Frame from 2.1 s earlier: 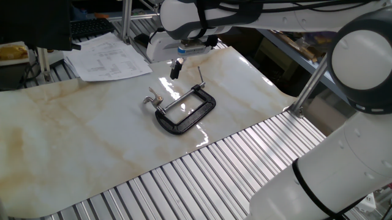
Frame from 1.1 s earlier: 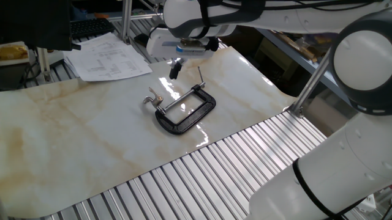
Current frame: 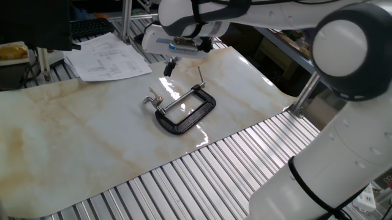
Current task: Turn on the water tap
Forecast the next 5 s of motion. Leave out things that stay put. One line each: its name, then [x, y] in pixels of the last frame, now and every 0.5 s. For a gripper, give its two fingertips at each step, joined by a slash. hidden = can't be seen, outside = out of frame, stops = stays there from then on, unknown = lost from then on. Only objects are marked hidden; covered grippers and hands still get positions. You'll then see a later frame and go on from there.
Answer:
gripper: [167, 75]/[167, 75] [163, 71]/[163, 71] [162, 68]/[162, 68] [162, 68]/[162, 68] [162, 68]/[162, 68] [162, 69]/[162, 69] [163, 69]/[163, 69] [164, 70]/[164, 70] [161, 74]/[161, 74] [159, 79]/[159, 79] [157, 83]/[157, 83]

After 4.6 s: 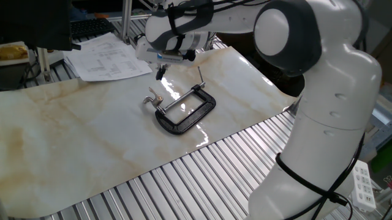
gripper: [159, 79]/[159, 79] [156, 83]/[156, 83] [155, 83]/[155, 83] [154, 85]/[154, 85] [154, 87]/[154, 87] [153, 88]/[153, 88] [152, 89]/[152, 89] [149, 91]/[149, 91] [149, 92]/[149, 92] [148, 95]/[148, 95] [148, 98]/[148, 98]

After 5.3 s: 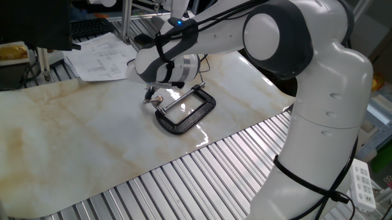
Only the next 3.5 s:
gripper: [147, 99]/[147, 99] [147, 100]/[147, 100] [149, 102]/[149, 102] [150, 102]/[150, 102] [149, 99]/[149, 99] [149, 92]/[149, 92] [153, 83]/[153, 83] [156, 75]/[156, 75]

